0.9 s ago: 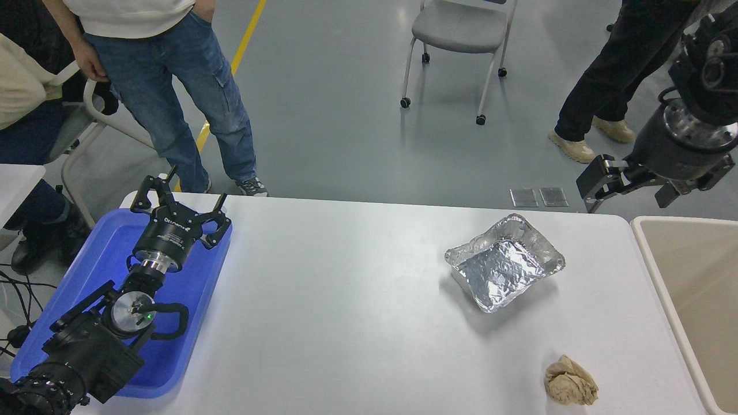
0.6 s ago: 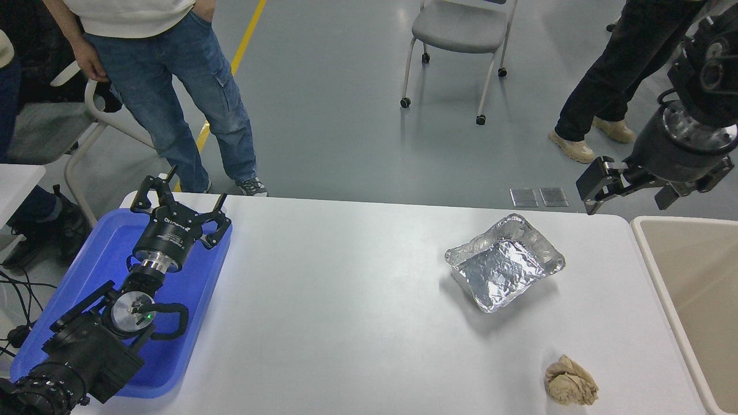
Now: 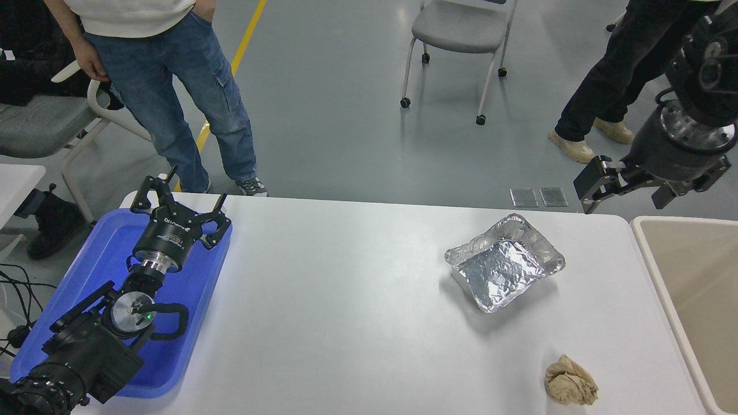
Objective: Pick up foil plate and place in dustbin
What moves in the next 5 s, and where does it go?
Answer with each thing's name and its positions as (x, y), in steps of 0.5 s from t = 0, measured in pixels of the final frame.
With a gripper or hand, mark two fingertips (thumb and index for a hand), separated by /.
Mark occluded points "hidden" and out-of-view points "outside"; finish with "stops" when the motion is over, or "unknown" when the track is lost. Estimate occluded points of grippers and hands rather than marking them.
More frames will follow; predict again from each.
aluminium foil tray: (505, 262) (505, 262) (505, 262) (505, 262) (505, 262) (505, 262) (505, 262) (503, 261) (496, 262) (498, 260) (529, 219)
robot's right gripper: (591, 206)/(657, 202) (594, 206)/(660, 203) (581, 223)/(645, 222) (548, 247)/(603, 248) (525, 260)/(570, 281) (525, 259)/(560, 291) (511, 268)/(543, 299) (513, 284)/(516, 287) (509, 293)/(509, 293) (520, 285)/(520, 285) (561, 243)/(561, 243)

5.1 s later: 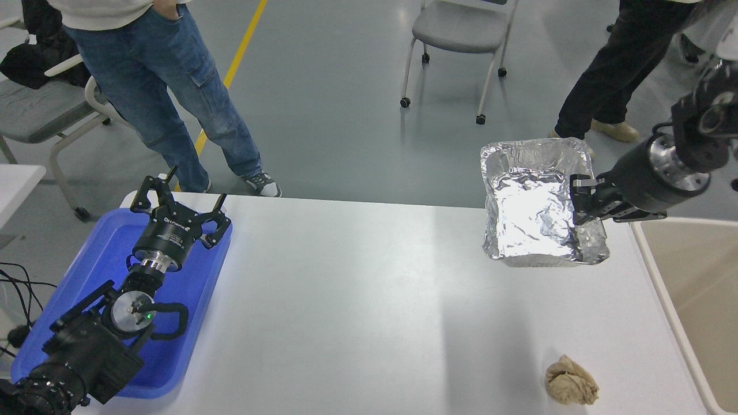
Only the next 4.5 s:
aluminium foil tray: (541, 203) (588, 160) (666, 163) (737, 182) hidden (737, 277) (737, 296) (737, 299) hidden hidden
human hand on the left: outside outside (207, 68)/(201, 74) (304, 80)/(298, 88) (397, 80)/(391, 89) (433, 66)/(425, 73) (524, 93)/(515, 99) (600, 123)/(590, 127) (655, 138)/(644, 140) (699, 148)/(689, 145)
robot's right gripper: (577, 223)/(577, 223) (616, 175)/(616, 175) (697, 180)/(697, 180) outside outside outside outside outside outside (729, 324)/outside

